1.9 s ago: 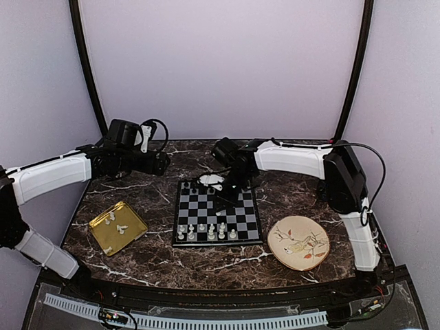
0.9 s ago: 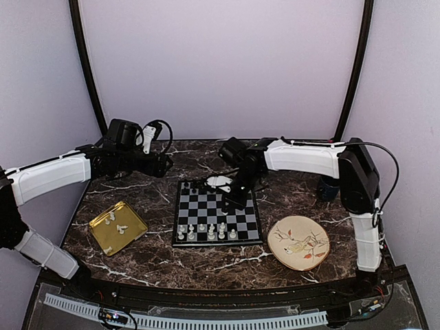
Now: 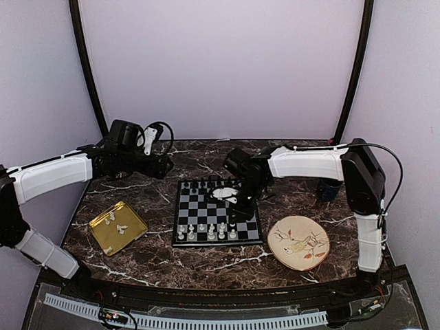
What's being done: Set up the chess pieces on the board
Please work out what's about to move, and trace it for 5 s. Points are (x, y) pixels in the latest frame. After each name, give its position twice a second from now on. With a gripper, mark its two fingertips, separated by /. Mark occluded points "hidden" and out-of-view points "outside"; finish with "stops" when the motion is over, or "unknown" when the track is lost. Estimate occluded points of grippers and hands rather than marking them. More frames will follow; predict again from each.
robot's left gripper: (153, 158)/(173, 165) (153, 160)/(173, 167) (153, 161)/(173, 168) (152, 161)/(174, 169) (141, 156)/(165, 161) (171, 115)/(185, 96) (199, 101)/(211, 72) (175, 123)/(189, 107) (106, 164)/(122, 163) (106, 204)/(112, 202) (100, 214)/(106, 214)
robot's right gripper: (231, 222)/(231, 221) (230, 224)/(230, 223) (231, 225)/(231, 223) (230, 226)/(231, 222) (230, 215)/(231, 210) (236, 190)/(237, 185) (238, 188)/(239, 183) (247, 184)/(249, 178) (272, 172)/(284, 154) (274, 180)/(280, 168) (274, 181)/(279, 168)

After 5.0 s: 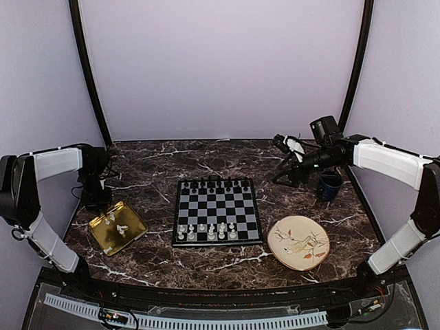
white pawn: (107, 221) (107, 221) (107, 221) (110, 216) (151, 201) (200, 203) (205, 211) stops
robot's left gripper: (100, 215)/(106, 215) (103, 218)/(108, 217) (104, 221)/(109, 220) (106, 221)/(108, 221) (147, 196)/(149, 196) (200, 202)/(201, 202) (202, 209)/(206, 211) (202, 199)/(207, 202) (156, 162)/(162, 163) (145, 154)/(151, 155) (145, 153)/(151, 153)
robot's right gripper: (274, 181)/(279, 168) (274, 183)/(279, 170) (273, 184)/(278, 171) (273, 185)/(278, 173) (271, 188)/(276, 175) (272, 188)/(278, 175) (273, 188)/(278, 175) (266, 176)/(271, 162) (228, 192)/(231, 179) (205, 207)/(208, 197) (204, 213)/(207, 204)

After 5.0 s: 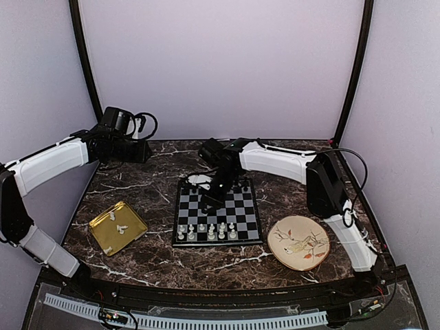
white pawn: (205, 212) (209, 214) (214, 216) (225, 217) (240, 218) (243, 222) (242, 223) stops
robot's left gripper: (145, 153)/(151, 153) (147, 157)/(153, 157) (149, 160)/(155, 160) (151, 162)/(157, 162) (152, 165)/(158, 165) (152, 167)/(158, 167) (153, 167)/(159, 167) (153, 168)/(159, 168) (154, 169)/(160, 169) (144, 168)/(152, 169) (121, 201)/(128, 201)
robot's right gripper: (204, 213)/(207, 205) (203, 211)/(204, 209) (206, 212)/(207, 211) (226, 215)/(226, 214) (239, 216)/(239, 215) (240, 221)/(241, 220) (240, 223)/(241, 220) (240, 224)/(241, 219) (240, 227)/(240, 222) (241, 215)/(242, 208) (262, 199)/(264, 192)

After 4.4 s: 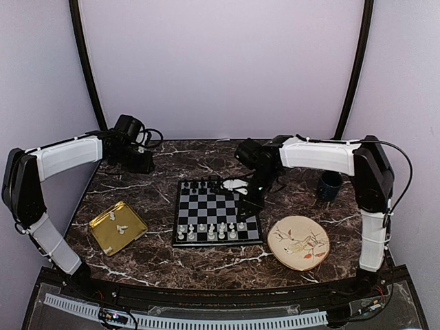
white pawn: (121, 231) (121, 231) (121, 231) (121, 231) (125, 229) (141, 214) (201, 207) (205, 210) stops
robot's left gripper: (147, 168)/(154, 168) (124, 196)/(131, 196) (115, 221)/(122, 221) (118, 229)/(124, 229) (120, 230)/(124, 230) (137, 215)/(139, 215) (200, 204)/(202, 205) (206, 206)/(212, 210) (189, 177)/(196, 181) (140, 159)/(147, 158) (140, 152)/(146, 150)
robot's right gripper: (240, 220)/(241, 213) (259, 197)/(261, 190) (263, 200)/(265, 193) (262, 200)/(264, 194) (262, 201)/(264, 194) (262, 201)/(264, 195) (263, 203)/(264, 196) (263, 203)/(265, 196) (255, 184)/(258, 177) (217, 199)/(219, 191) (206, 210)/(209, 202)

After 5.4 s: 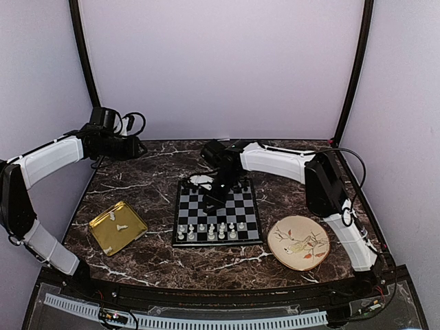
white pawn: (206, 210) (206, 210) (217, 212) (243, 214) (247, 218) (250, 222) stops
robot's left gripper: (141, 152)/(147, 150) (141, 152)/(147, 151) (142, 153)/(148, 151) (142, 154)/(148, 153) (143, 156)/(149, 155) (143, 157)/(149, 156) (143, 159)/(150, 157) (142, 161)/(148, 160) (124, 191)/(132, 190) (126, 216)/(138, 218) (129, 208)/(138, 213)
robot's right gripper: (206, 212)/(208, 206) (204, 212)/(205, 210) (212, 215)/(213, 214) (244, 215)/(245, 214) (250, 222)/(250, 220) (249, 223)/(250, 220) (250, 225)/(251, 221) (250, 222)/(251, 215) (264, 200)/(266, 193) stops

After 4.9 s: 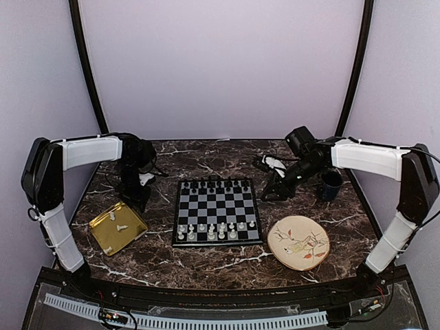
white chess piece: (122, 227) (122, 227) (122, 227) hidden hidden hidden (124, 228) (136, 212) (180, 197) (205, 200) (210, 202)
robot's left gripper: (132, 207)/(142, 212) (117, 218)/(124, 225) (119, 219)/(126, 228) (118, 222)/(123, 229) (119, 227)/(124, 234) (119, 229)/(124, 234) (121, 230)/(124, 234) (130, 212)/(133, 215) (181, 203)/(183, 207) (206, 208)/(208, 212) (209, 207)/(211, 211)
robot's right gripper: (262, 199)/(264, 193) (263, 200)/(265, 194) (262, 200)/(264, 194) (262, 202)/(264, 195) (262, 202)/(264, 195) (262, 202)/(264, 196) (263, 202)/(264, 196) (262, 201)/(264, 195) (239, 175)/(242, 172) (214, 190)/(215, 189) (211, 197)/(212, 197)

